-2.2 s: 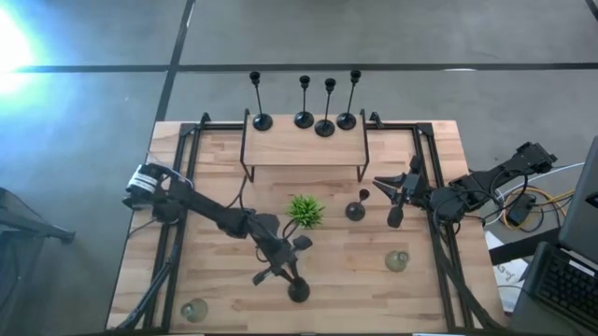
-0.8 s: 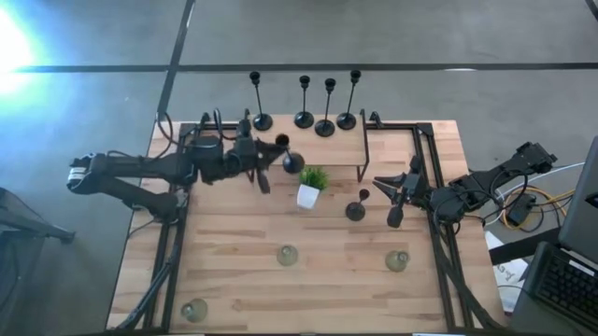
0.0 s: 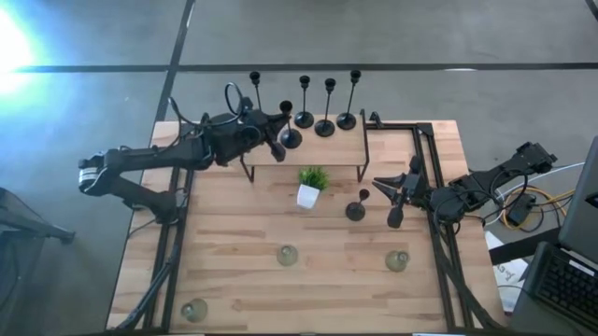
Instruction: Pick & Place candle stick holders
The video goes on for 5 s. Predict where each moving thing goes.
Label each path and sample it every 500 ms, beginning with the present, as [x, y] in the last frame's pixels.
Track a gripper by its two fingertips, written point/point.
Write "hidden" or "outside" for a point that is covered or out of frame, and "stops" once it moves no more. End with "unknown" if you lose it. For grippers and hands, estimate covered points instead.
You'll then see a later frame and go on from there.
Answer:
tall black candlestick holder: [290, 127] [286, 120] [285, 118] stops
robot's left gripper: [288, 114]/[288, 115] [284, 107]/[285, 108] [283, 103]/[284, 103] [281, 99]/[282, 99] [281, 99]/[281, 99] [281, 100]/[282, 100] [280, 99]/[282, 100] [281, 100]/[284, 102] [280, 97]/[286, 102] [275, 95]/[284, 103] [272, 115]/[278, 127]

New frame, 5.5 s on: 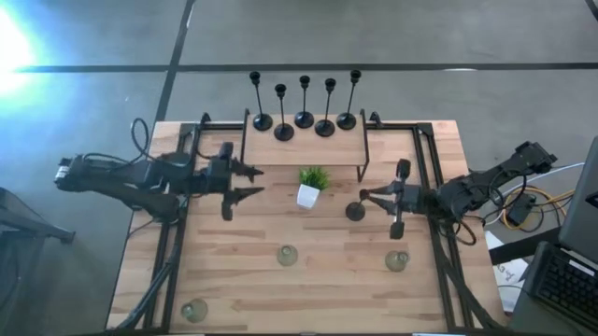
robot's left gripper: [262, 171]/[263, 186] [260, 185]/[260, 199] [253, 182]/[253, 196] [252, 182]/[253, 196] [252, 183]/[252, 197] stops
robot's right gripper: [363, 196]/[364, 193] [338, 219]/[340, 208] [319, 223]/[324, 208] [310, 218]/[317, 200] [306, 210]/[313, 192] [307, 205]/[314, 189] [308, 205]/[314, 189] [308, 203]/[314, 188] [307, 200]/[313, 185] [306, 210]/[311, 196] [306, 204]/[309, 196]

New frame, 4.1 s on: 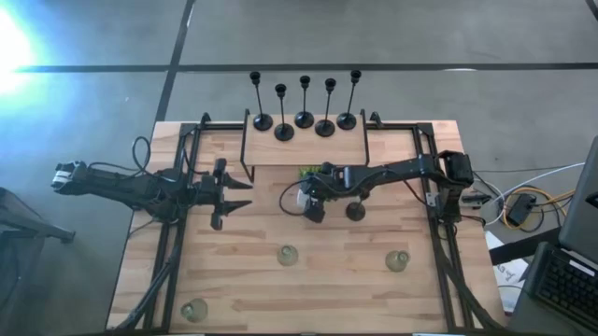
robot's right gripper: [307, 202]/[312, 187] [306, 210]/[311, 196] [306, 202]/[308, 197] [311, 212]/[311, 212] [311, 212]/[311, 212] [311, 212]/[312, 209] [311, 212]/[313, 204] [309, 219]/[311, 208] stops

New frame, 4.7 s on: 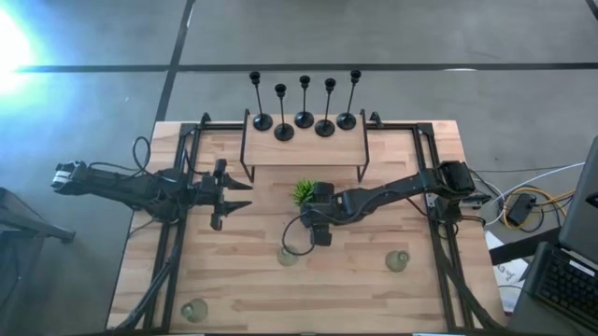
short black candlestick holder: [357, 206] [357, 206] [357, 206] [357, 206] [357, 206] [357, 206] [357, 206] [357, 206] [357, 206] [357, 205] [349, 192]
robot's right gripper: [310, 220]/[311, 207] [309, 221]/[310, 208] [323, 226]/[324, 213] [359, 216]/[365, 207] [372, 215]/[378, 207] [372, 205]/[378, 198] [363, 204]/[370, 195] [359, 205]/[366, 197] [357, 202]/[361, 195] [358, 199]/[359, 198] [347, 192]/[347, 192]

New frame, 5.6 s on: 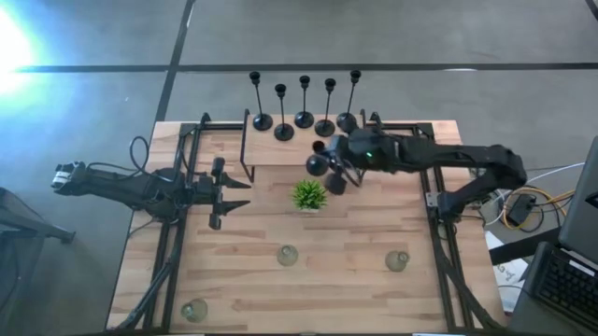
short black candlestick holder: [317, 160] [312, 150] [307, 141] stops
robot's right gripper: [316, 153]/[316, 153] [304, 135]/[304, 135] [305, 129]/[305, 129] [304, 124]/[304, 124] [304, 129]/[304, 129] [303, 133]/[303, 133] [303, 133]/[303, 132] [302, 136]/[304, 131] [302, 140]/[304, 131] [307, 142]/[309, 133] [319, 161]/[321, 151]

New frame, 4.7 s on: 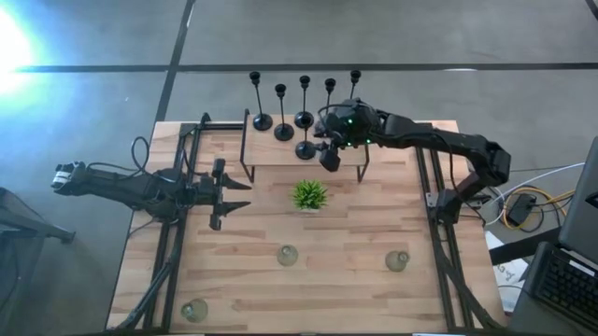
robot's right gripper: [311, 147]/[314, 138] [322, 176]/[324, 168] [314, 173]/[314, 173] [306, 168]/[306, 168] [302, 167]/[302, 167] [304, 162]/[304, 162] [305, 160]/[305, 160] [304, 160]/[304, 160] [305, 156]/[305, 156] [305, 151]/[305, 151] [303, 151]/[303, 151]

